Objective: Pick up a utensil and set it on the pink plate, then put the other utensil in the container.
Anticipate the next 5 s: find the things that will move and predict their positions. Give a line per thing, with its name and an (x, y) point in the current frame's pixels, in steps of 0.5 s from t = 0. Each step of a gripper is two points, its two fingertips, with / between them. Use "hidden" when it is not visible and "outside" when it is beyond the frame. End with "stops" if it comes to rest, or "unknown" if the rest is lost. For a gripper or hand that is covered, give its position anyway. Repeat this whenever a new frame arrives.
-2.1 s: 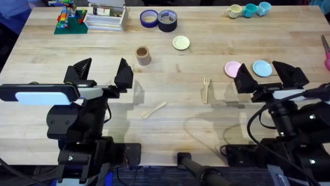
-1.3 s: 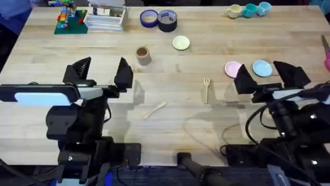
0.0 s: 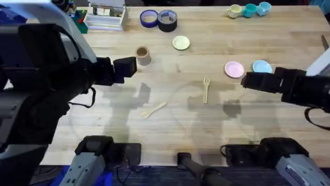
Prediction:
robot's right gripper: (244, 81)/(269, 87) (240, 80)/(263, 88) (227, 74)/(253, 81) (210, 73)/(237, 80) (202, 78)/(228, 84) (197, 80)/(221, 86) (196, 87)/(219, 93) (195, 86)/(217, 92) (199, 87)/(216, 92) (202, 87)/(212, 90) (206, 87)/(207, 87)

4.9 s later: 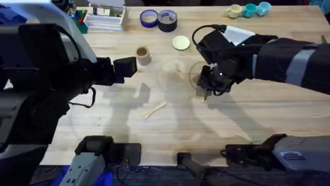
wooden fork: (206, 89) (212, 80) (227, 64) (246, 60) (265, 56) (257, 57) (244, 60) (240, 63) (238, 64) (236, 66) (236, 68)
robot's right gripper: (205, 87)/(207, 87) (212, 78)/(213, 78) (227, 61)/(227, 61) (244, 60)/(244, 60) (269, 46)/(269, 46) (257, 53)/(257, 53) (244, 58)/(244, 58) (238, 61)/(238, 61) (238, 61)/(238, 61) (237, 63)/(237, 63) (236, 64)/(237, 64)

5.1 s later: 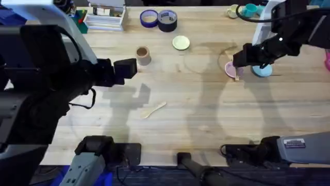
robot's left gripper: (101, 60)/(129, 61) (101, 60)/(129, 61) (100, 60)/(128, 61) (100, 60)/(128, 61) (101, 60)/(129, 62) (113, 63)/(141, 67) (141, 81)/(165, 91) (145, 88)/(167, 99) (148, 98)/(169, 111) stops
robot's right gripper: (235, 64)/(237, 64) (235, 62)/(238, 63) (236, 56)/(243, 57) (235, 53)/(258, 54) (236, 65)/(260, 61) stops

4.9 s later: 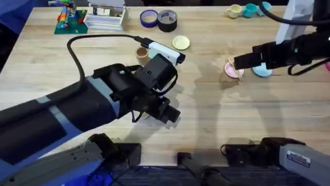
robot's left gripper: (148, 100)/(169, 112) (148, 101)/(168, 114) (146, 103)/(166, 115) (148, 104)/(165, 115) (153, 100)/(167, 109) (155, 102)/(166, 109) (156, 103)/(165, 109) (159, 105)/(163, 108) stops

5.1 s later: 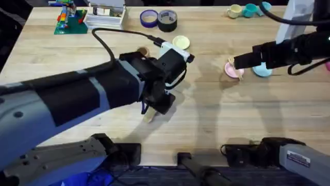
wooden knife: (155, 111) (160, 86) (161, 54) (140, 30) (130, 16) (134, 13) (130, 9) (134, 8) (134, 11) (136, 18) (140, 29)
robot's left gripper: (160, 105)/(161, 105) (170, 87)/(170, 87) (161, 52)/(161, 52) (145, 19)/(145, 19) (135, 0)/(135, 0) outside outside outside outside (137, 11)/(137, 11) (139, 22)/(139, 22)
robot's right gripper: (236, 63)/(260, 59) (236, 63)/(260, 59) (236, 62)/(260, 58) (236, 56)/(260, 51) (221, 23)/(239, 12) (205, 31)/(211, 12) (186, 45)/(189, 27) (179, 50)/(181, 31) stops

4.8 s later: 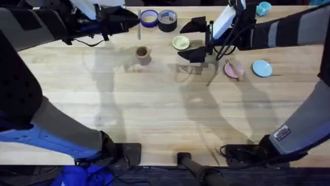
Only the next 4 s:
wooden knife: (139, 24) (141, 35) (143, 42) (143, 46) (143, 49) stops
robot's left gripper: (138, 17)/(138, 17) (141, 28)/(141, 28) (142, 34)/(142, 34) (143, 38)/(143, 38) (143, 43)/(143, 43) (142, 43)/(143, 43) (140, 40)/(145, 49) (139, 36)/(145, 48) (122, 14)/(134, 24)
robot's right gripper: (179, 51)/(181, 32) (179, 51)/(181, 32) (179, 51)/(181, 32) (179, 51)/(181, 32) (179, 51)/(181, 32) (179, 51)/(181, 32) (179, 51)/(181, 32) (179, 46)/(184, 30) (182, 33)/(192, 25)

